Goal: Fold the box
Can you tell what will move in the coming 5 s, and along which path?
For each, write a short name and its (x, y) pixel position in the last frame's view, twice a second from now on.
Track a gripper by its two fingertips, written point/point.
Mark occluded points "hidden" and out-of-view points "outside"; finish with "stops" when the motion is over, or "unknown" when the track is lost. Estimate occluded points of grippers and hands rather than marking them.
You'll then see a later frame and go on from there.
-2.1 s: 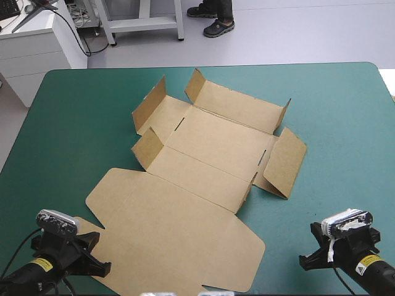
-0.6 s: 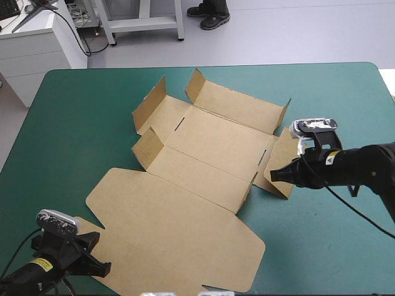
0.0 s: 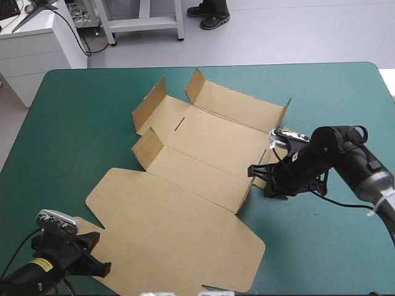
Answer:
brown cardboard box: (194, 186) (194, 186) (196, 186) (199, 187) (209, 186) (210, 184) (197, 188) (188, 201) (184, 207) stops
right gripper: (265, 194)/(274, 191) (250, 186)/(266, 189) (249, 183)/(264, 187) (259, 183)/(266, 184) (264, 169)/(268, 168) (242, 142)/(245, 140) (216, 133)/(217, 130) (197, 139)/(197, 136) (195, 137)/(195, 130) (244, 105)/(245, 97) (317, 114)/(323, 108)

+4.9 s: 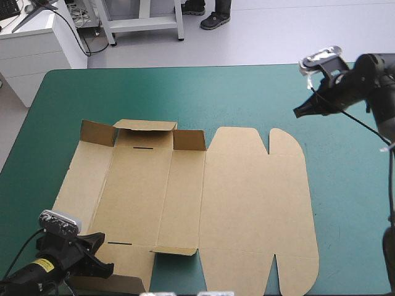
brown cardboard box: (184, 207) (184, 207) (184, 207) (184, 207) (184, 207) (184, 207) (184, 207) (184, 207) (187, 206) (197, 202) (206, 198)
left gripper: (85, 238)/(90, 239) (90, 211)/(94, 213) (95, 184)/(99, 187) (72, 165)/(76, 169) (33, 158)/(38, 166) (45, 171)/(46, 181) (75, 205)/(63, 215) (90, 197)/(78, 208) (98, 200)/(95, 204) (111, 177)/(107, 179) (123, 155)/(120, 154)
right gripper: (316, 110)/(323, 104) (321, 140)/(328, 134) (327, 170)/(332, 165) (330, 189)/(335, 184) stops

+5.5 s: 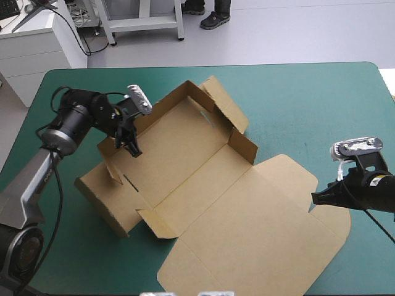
brown cardboard box: (215, 194) (222, 198) (239, 190) (239, 193) stops
left gripper: (135, 133)/(131, 131) (185, 144)/(176, 105) (205, 122)/(204, 106) (210, 126)/(209, 112) stops
right gripper: (330, 189)/(335, 184) (328, 191)/(333, 186) (328, 191)/(333, 186) (327, 190)/(332, 185) (325, 167)/(330, 159) (323, 144)/(328, 134) (319, 125)/(324, 114) (313, 113)/(318, 101) (307, 100)/(312, 88) (305, 112)/(307, 102) (302, 125)/(301, 115)

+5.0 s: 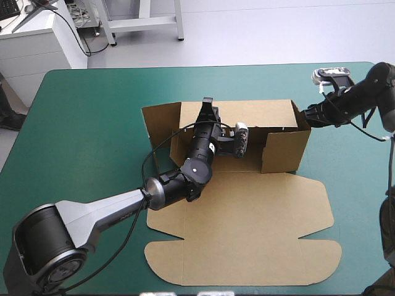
brown cardboard box: (238, 194) (238, 194) (238, 194) (238, 194) (238, 194) (239, 193) (239, 193) (237, 194) (231, 196) (235, 202) (237, 206)
left gripper: (210, 126)/(209, 112) (210, 126)/(209, 112) (210, 126)/(209, 112) (209, 126)/(209, 112) (209, 126)/(209, 112) (210, 126)/(210, 112) (209, 125)/(208, 112) (208, 126)/(207, 112) (209, 128)/(208, 113) (209, 115)/(191, 109) (187, 106)/(162, 106)
right gripper: (302, 124)/(302, 114) (293, 133)/(296, 126) (284, 142)/(290, 137) (275, 143)/(286, 146) (273, 142)/(284, 148) (279, 138)/(287, 147) (278, 139)/(287, 144) (275, 139)/(285, 141) (271, 138)/(280, 139) stops

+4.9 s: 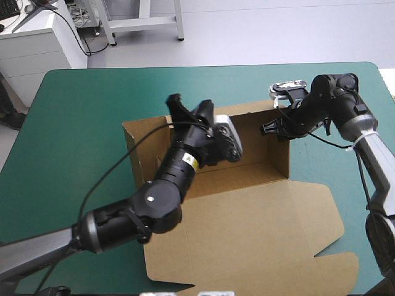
brown cardboard box: (239, 207) (232, 204) (225, 201) (225, 197) (225, 197) (225, 198) (224, 198) (225, 189) (227, 163) (224, 155) (220, 158)
left gripper: (208, 105)/(176, 105) (132, 110)/(127, 110) (57, 115)/(78, 115) (61, 124)/(82, 127) (72, 126)/(88, 131) (76, 127)/(88, 134) (79, 128)/(88, 137) (82, 129)/(88, 139) (98, 126)/(104, 133) (121, 120)/(124, 125) (131, 119)/(132, 124)
right gripper: (277, 140)/(283, 139) (266, 134)/(272, 133) (255, 128)/(261, 127) (251, 127)/(257, 125) (255, 110)/(266, 108) (254, 119)/(263, 117) (253, 128)/(261, 126) (259, 127)/(265, 125) (277, 103)/(283, 102) (280, 94)/(287, 93) (271, 98)/(278, 97)

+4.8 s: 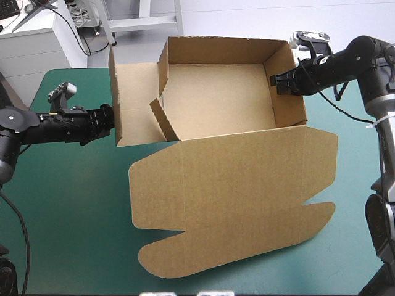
brown cardboard box: (222, 154) (218, 163) (215, 179) (206, 188) (196, 193) (187, 197) (183, 200) (181, 202) (177, 207) (174, 209) (174, 209)
left gripper: (128, 117)/(130, 122) (133, 121)/(134, 125) (137, 124)/(137, 128) (139, 128)/(139, 131) (137, 128)/(137, 132) (132, 134)/(132, 139) (131, 143)/(131, 148) (129, 151)/(123, 156) (121, 159)/(106, 165) (112, 166)/(94, 171) (102, 168)/(94, 170)
right gripper: (278, 94)/(285, 93) (264, 104)/(271, 102) (251, 114)/(257, 113) (239, 120)/(245, 119) (228, 124)/(234, 123) (218, 128)/(224, 127) (215, 131)/(222, 130) (214, 135)/(220, 134) (209, 140)/(215, 138) (206, 143)/(212, 141) (206, 142)/(212, 141)

